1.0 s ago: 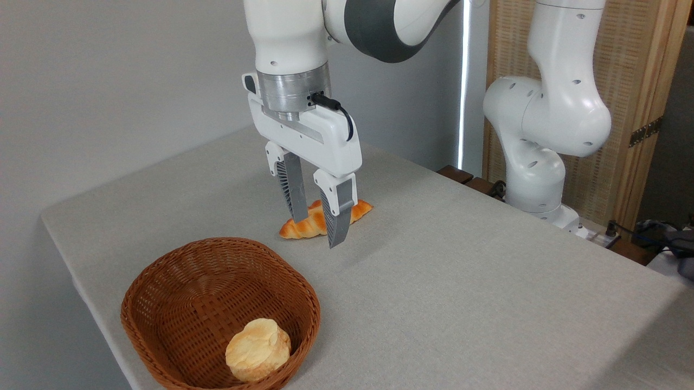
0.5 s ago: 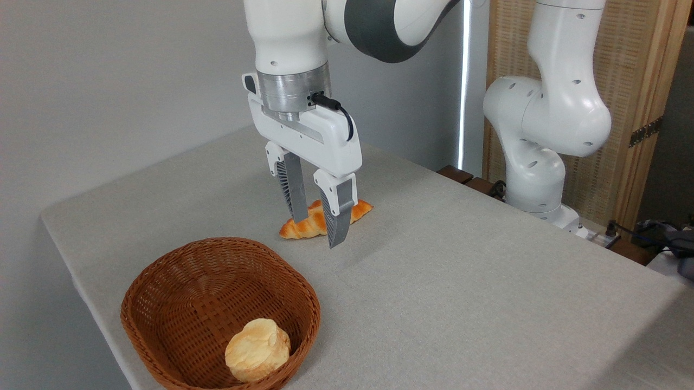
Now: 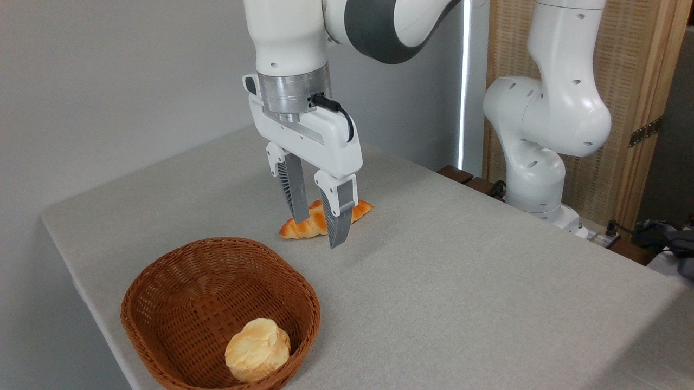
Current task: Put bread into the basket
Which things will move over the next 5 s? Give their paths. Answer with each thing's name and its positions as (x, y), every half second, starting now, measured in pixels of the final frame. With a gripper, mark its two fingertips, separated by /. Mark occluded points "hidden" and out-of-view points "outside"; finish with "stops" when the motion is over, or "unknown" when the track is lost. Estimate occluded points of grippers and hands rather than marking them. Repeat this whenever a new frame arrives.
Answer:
golden croissant: (326, 218) (326, 218) (326, 218) (326, 218) (326, 218) (326, 218) (326, 218) (326, 218) (324, 217) (305, 209) (278, 216)
white gripper with gray fingers: (298, 223)/(332, 248) (307, 221)/(335, 246) (303, 222)/(330, 247) (302, 218)/(327, 242) (301, 214)/(325, 237) (300, 210)/(322, 232) (301, 211)/(322, 232) (301, 211)/(322, 232) (305, 216)/(317, 225) (287, 205)/(299, 217) (258, 210)/(272, 224)

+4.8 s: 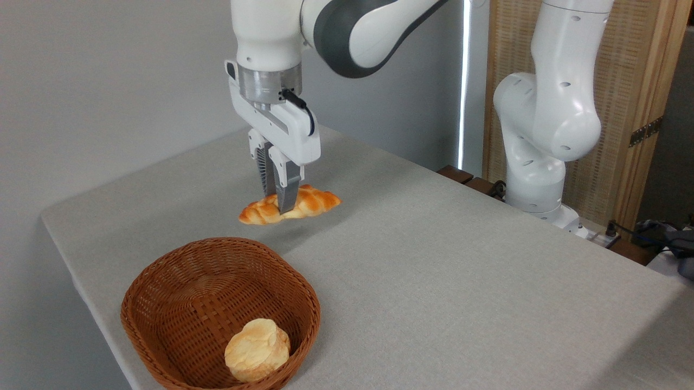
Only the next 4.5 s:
golden croissant: (290, 205) (260, 232) (230, 259) (229, 275) (230, 282) (231, 289) stops
white gripper with gray fingers: (270, 200)/(283, 213) (240, 223)/(256, 239) (209, 246)/(229, 265) (203, 265)/(226, 286) (203, 272)/(228, 295) (200, 273)/(233, 302) (204, 273)/(243, 304) (219, 266)/(261, 296) (240, 255)/(283, 282) (256, 246)/(301, 271)

